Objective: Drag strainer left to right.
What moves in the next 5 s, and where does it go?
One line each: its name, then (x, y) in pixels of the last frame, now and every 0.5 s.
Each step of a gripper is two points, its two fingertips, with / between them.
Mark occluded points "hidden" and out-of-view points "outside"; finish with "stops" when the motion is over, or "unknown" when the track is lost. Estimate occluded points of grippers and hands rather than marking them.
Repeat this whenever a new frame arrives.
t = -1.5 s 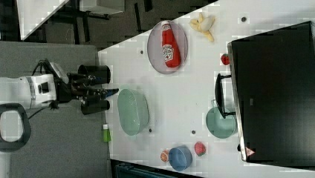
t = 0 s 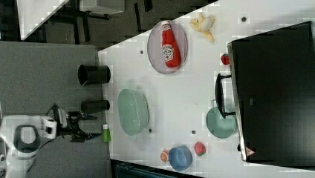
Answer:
green oval strainer: (133, 112) (133, 112) (134, 111) (134, 111) (135, 110) (138, 108) (144, 107) (152, 107) (163, 106) (177, 107) (179, 107)
black robot gripper: (97, 118)/(102, 134) (107, 114)/(111, 131) (118, 108)/(121, 126) (128, 103)/(132, 121) (138, 98)/(141, 117) (141, 97)/(143, 117) (149, 96)/(151, 118) (158, 95)/(159, 118) (170, 95)/(171, 118) (186, 95)/(186, 120) (182, 96)/(183, 119)

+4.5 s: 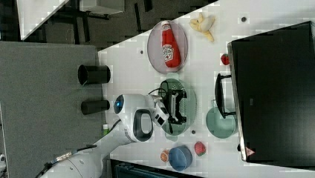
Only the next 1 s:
black robot gripper: (187, 95)/(186, 120) (182, 96)/(183, 119) (178, 97)/(180, 118)

